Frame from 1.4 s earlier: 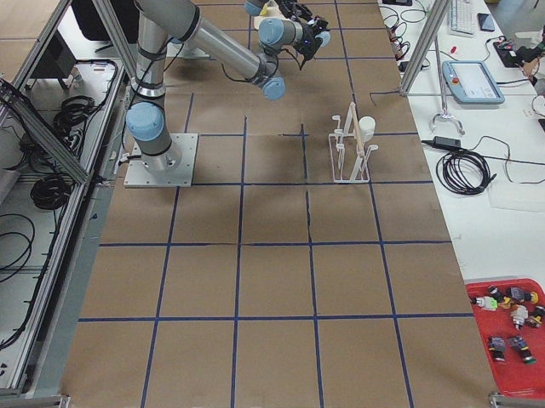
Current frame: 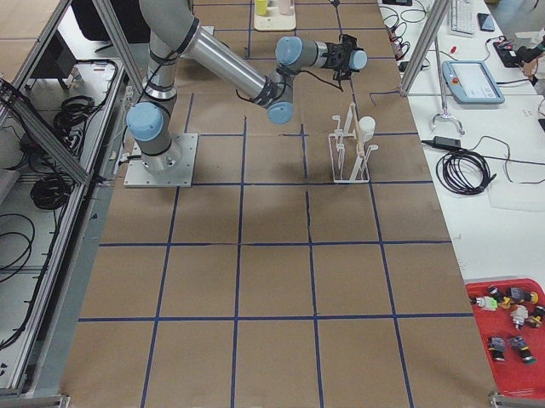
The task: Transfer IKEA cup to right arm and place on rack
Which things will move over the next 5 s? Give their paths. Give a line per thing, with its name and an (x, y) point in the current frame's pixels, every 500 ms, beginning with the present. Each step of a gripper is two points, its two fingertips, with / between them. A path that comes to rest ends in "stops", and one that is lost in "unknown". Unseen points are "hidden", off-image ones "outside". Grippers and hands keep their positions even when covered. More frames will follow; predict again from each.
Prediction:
light blue cup: (357, 59) (371, 87) (384, 105) (397, 123) (394, 130) (388, 135) (382, 141) (375, 150) (371, 155) stops
robot's left gripper: (340, 6)/(339, 7) (333, 11)/(336, 19) (316, 2)/(319, 11) outside/(309, 1) outside outside stops
robot's right gripper: (363, 53)/(360, 71) (378, 80)/(384, 95) (395, 102)/(403, 114) (405, 115)/(413, 128) (396, 123)/(404, 137) (391, 127)/(398, 140) (388, 130)/(395, 143) (386, 131)/(393, 145) (384, 128)/(393, 148) (390, 114)/(399, 133) (383, 102)/(390, 124)

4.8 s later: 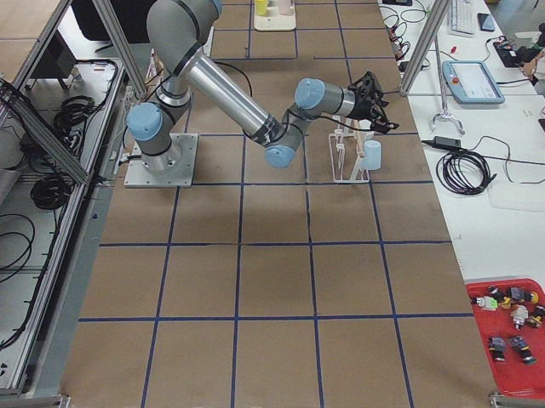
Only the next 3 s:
robot's right gripper: (389, 106)/(398, 127) (367, 100)/(372, 123) (325, 87)/(327, 110) (296, 66)/(299, 88) (282, 60)/(285, 79) (277, 57)/(279, 74) (276, 57)/(278, 73)

